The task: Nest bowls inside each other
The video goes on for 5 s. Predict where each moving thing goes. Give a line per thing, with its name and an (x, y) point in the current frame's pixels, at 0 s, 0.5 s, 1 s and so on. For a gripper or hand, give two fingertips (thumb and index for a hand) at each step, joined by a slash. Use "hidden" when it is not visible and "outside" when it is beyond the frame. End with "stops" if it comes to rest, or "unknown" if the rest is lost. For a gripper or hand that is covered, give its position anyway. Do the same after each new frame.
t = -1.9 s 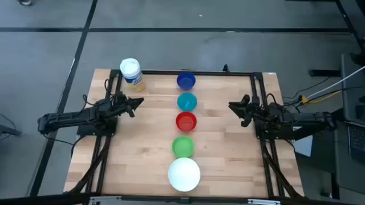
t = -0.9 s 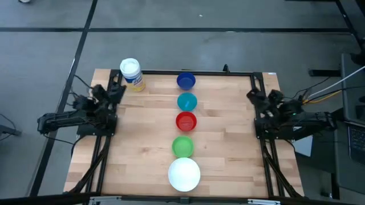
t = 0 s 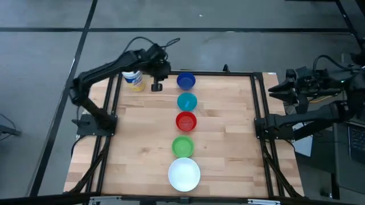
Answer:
dark blue bowl: (186, 81) (186, 81) (186, 81) (186, 81) (186, 81) (186, 81) (186, 79) (184, 85) (182, 125) (181, 155) (183, 173)
operator's hand: outside (148, 201)/(156, 195) (158, 201)/(167, 196) (146, 199)/(155, 191) (150, 200)/(159, 193) (152, 199)/(160, 193) (153, 200)/(162, 193) outside outside outside outside
robot's left gripper: (168, 78)/(168, 78) (175, 82)/(173, 86) (185, 86)/(184, 89) (178, 83)/(178, 85) (182, 87)/(181, 89) (182, 86)/(181, 88) (181, 87)/(181, 87) (182, 87)/(182, 87) (178, 137)/(178, 137) (175, 168)/(175, 168) (181, 183)/(181, 184)
robot's right gripper: (269, 95)/(268, 91) (266, 96)/(265, 92) (266, 96)/(265, 92) (266, 96)/(265, 91) (266, 95)/(265, 90) (266, 95)/(265, 90) (266, 95)/(265, 90) (267, 95)/(265, 91) (262, 100)/(260, 95) (264, 102)/(261, 96) (265, 104)/(262, 99)

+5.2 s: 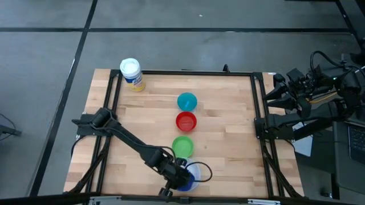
dark blue bowl: (184, 181) (186, 172) stops
teal bowl: (187, 102) (187, 102) (187, 102) (187, 102) (187, 102) (187, 102) (187, 102) (184, 103) (181, 118) (180, 151) (184, 167)
robot's left gripper: (182, 185)/(181, 188) (192, 155)/(191, 162) (194, 106)/(195, 110) (192, 109)/(193, 112) (195, 107)/(196, 109) (195, 107)/(196, 109) (194, 108)/(195, 110) (192, 100)/(192, 101) (174, 133)/(174, 133) (182, 166)/(182, 166) (187, 180)/(187, 180)
robot's right gripper: (266, 105)/(262, 100) (266, 106)/(262, 100) (265, 104)/(262, 98) (264, 102)/(261, 96) (264, 101)/(261, 95) (265, 102)/(261, 96) (265, 101)/(261, 95) (266, 101)/(262, 95) (259, 102)/(255, 96) (263, 105)/(258, 99) (266, 111)/(261, 104)

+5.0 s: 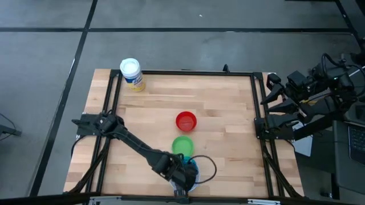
robot's left gripper: (187, 180)/(187, 180) (188, 181)/(188, 185) (191, 181)/(191, 184) (188, 188)/(188, 190) (199, 172)/(199, 172) (192, 144)/(192, 146) (194, 123)/(194, 126) (195, 130)/(195, 134) (197, 128)/(198, 132) (191, 124)/(192, 128) (190, 124)/(191, 128)
robot's right gripper: (266, 111)/(261, 104) (271, 116)/(264, 109) (272, 117)/(265, 110) (270, 115)/(264, 108) (270, 115)/(264, 109) (268, 116)/(262, 109) stops

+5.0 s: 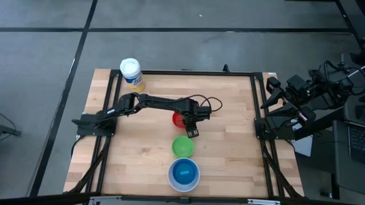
red bowl: (182, 118) (185, 112) (180, 142) (182, 154) (183, 165) (184, 171) (184, 172) stops
robot's left gripper: (190, 124)/(191, 128) (189, 122)/(189, 122) (181, 154)/(181, 154) (182, 178)/(182, 178) (186, 180)/(186, 180) (185, 184)/(186, 189) (182, 181)/(182, 181) (192, 168)/(193, 172) (193, 144)/(195, 148) (193, 144)/(196, 148) (191, 147)/(194, 151)
robot's right gripper: (267, 116)/(261, 109) (267, 119)/(261, 112) (262, 127)/(256, 120) (258, 121)/(252, 114) (251, 125)/(246, 117) (257, 127)/(251, 119) (258, 128)/(252, 121) (258, 128)/(252, 121) (261, 132)/(254, 124) stops

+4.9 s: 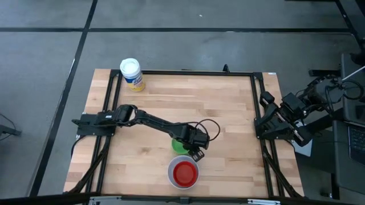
green bowl: (182, 144) (185, 138) (180, 154) (181, 164) (184, 170) (182, 166) (181, 161) (180, 157) hidden hidden hidden
large white bowl: (183, 172) (183, 172) (183, 172) (183, 172) (183, 172) (182, 170) (181, 164) (180, 159) stops
robot's left gripper: (191, 147)/(194, 151) (193, 146)/(193, 146) (184, 168)/(184, 168) (189, 182)/(189, 182) (191, 183)/(192, 187) (186, 177)/(187, 181) (179, 167)/(180, 170) (187, 160)/(189, 166) (182, 161)/(182, 163) (180, 164)/(181, 165) (187, 132)/(187, 132)
robot's right gripper: (263, 135)/(256, 127) (262, 134)/(255, 126) (259, 130)/(254, 122) (255, 133)/(249, 125) (255, 132)/(249, 124) (255, 133)/(249, 124) (255, 133)/(249, 124) (255, 133)/(249, 125) (255, 133)/(249, 124) (254, 132)/(249, 124) (251, 131)/(246, 123)

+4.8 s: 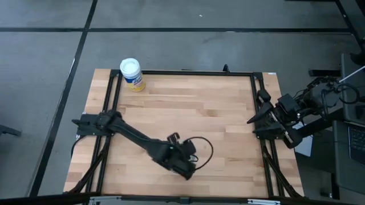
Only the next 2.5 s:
robot's left gripper: (188, 152)/(188, 152) (147, 115)/(147, 115) (138, 117)/(138, 117) (147, 110)/(147, 110) (148, 101)/(148, 102) (148, 103)/(148, 103)
robot's right gripper: (253, 132)/(248, 123) (273, 125)/(266, 117) (268, 108)/(264, 100) (254, 111)/(252, 104) (241, 121)/(240, 114) (234, 128)/(233, 124)

